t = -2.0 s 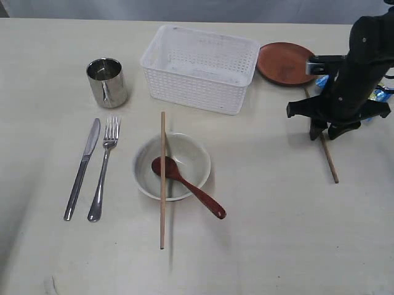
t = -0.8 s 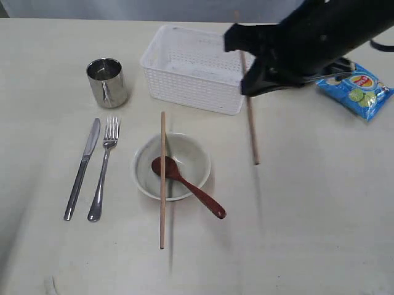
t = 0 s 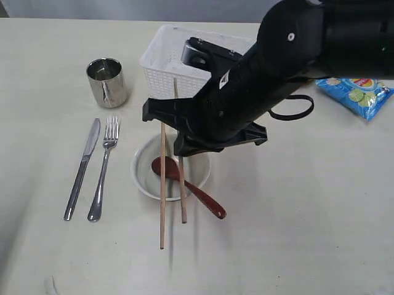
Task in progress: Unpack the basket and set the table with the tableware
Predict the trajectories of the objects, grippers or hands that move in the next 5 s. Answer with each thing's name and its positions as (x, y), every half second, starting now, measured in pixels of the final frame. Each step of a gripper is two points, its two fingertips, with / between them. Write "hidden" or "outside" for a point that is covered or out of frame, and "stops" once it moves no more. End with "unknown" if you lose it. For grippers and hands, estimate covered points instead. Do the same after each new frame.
wooden chopstick: (180, 151) (178, 153) (179, 163) (176, 171) (176, 175) (175, 177) (175, 177) (175, 179) stops
robot's right gripper: (179, 150)/(182, 150) (178, 152)/(181, 153) (178, 163)/(182, 163) (175, 169)/(179, 170) (174, 172)/(177, 172) (174, 175)/(177, 176) (174, 174)/(177, 175) (174, 177)/(177, 177) (174, 176)/(177, 177) (166, 174)/(184, 177) (166, 172)/(183, 176)

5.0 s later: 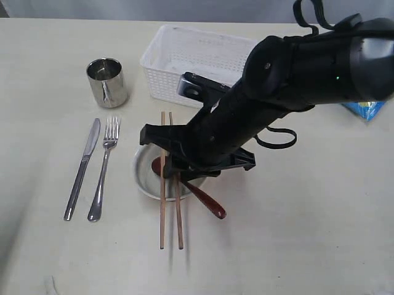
wooden chopstick: (176, 181) (176, 181) (176, 181) (176, 181) (176, 181) (174, 181) (171, 181) (167, 182) stops
dark red wooden spoon: (188, 186) (188, 186) (188, 186) (188, 186) (188, 186) (185, 188) (179, 191) (174, 195) stops
robot's right gripper: (166, 172)/(183, 176) (163, 173)/(180, 176) (162, 169)/(179, 173) (160, 154)/(178, 156) (183, 159)/(183, 159) (185, 169)/(185, 169) (177, 181)/(177, 181) (175, 169)/(175, 169) (243, 64)/(243, 64) (331, 42)/(331, 42) outside

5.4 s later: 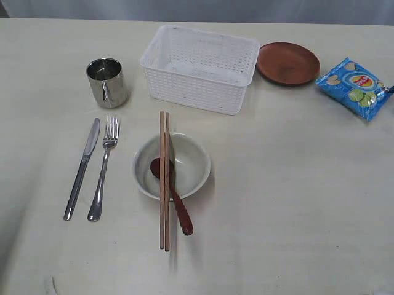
blue chip bag: (355, 88) (355, 87) (350, 82) (357, 51) (294, 16) (296, 25) (290, 47) (287, 57) (286, 59) stops
robot's right gripper: (388, 90)/outside (377, 102)/(381, 108) (381, 86)/(381, 86) (384, 21)/(384, 21) outside outside (298, 35)/(298, 35) (311, 54)/(311, 54) (304, 57)/(307, 60) (313, 8)/(327, 18) outside

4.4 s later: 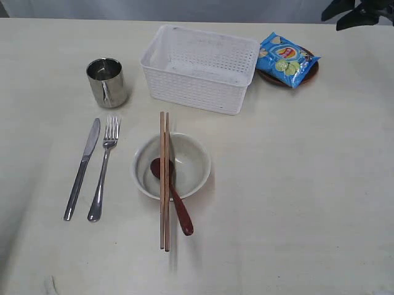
blue chip bag: (285, 60) (285, 60) (285, 60) (285, 60) (268, 64) (239, 72) (210, 80) (191, 87) stops
white plastic basket: (200, 69) (200, 69) (200, 69) (219, 21) (233, 11) (242, 26) (251, 41) (252, 41) (296, 40) (301, 66) (286, 82)
round brown plate: (287, 65) (287, 65) (287, 65) (287, 65) (269, 68) (240, 75) (211, 81) (189, 87) stops
robot's right gripper: (319, 17)/(333, 27) outside (204, 25)/(218, 15) (211, 15)/(212, 14) outside outside (291, 35)/(292, 34) (264, 30)/(265, 29) (337, 7)/(339, 7) (327, 66)/(328, 66) (312, 79)/(313, 79)

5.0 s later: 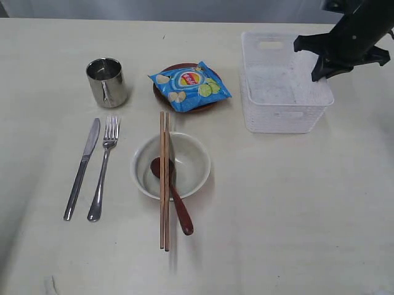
robot's right gripper: (312, 79)/(313, 79) (315, 79)/(317, 80) (310, 37)/(341, 43) outside outside outside outside outside outside stops

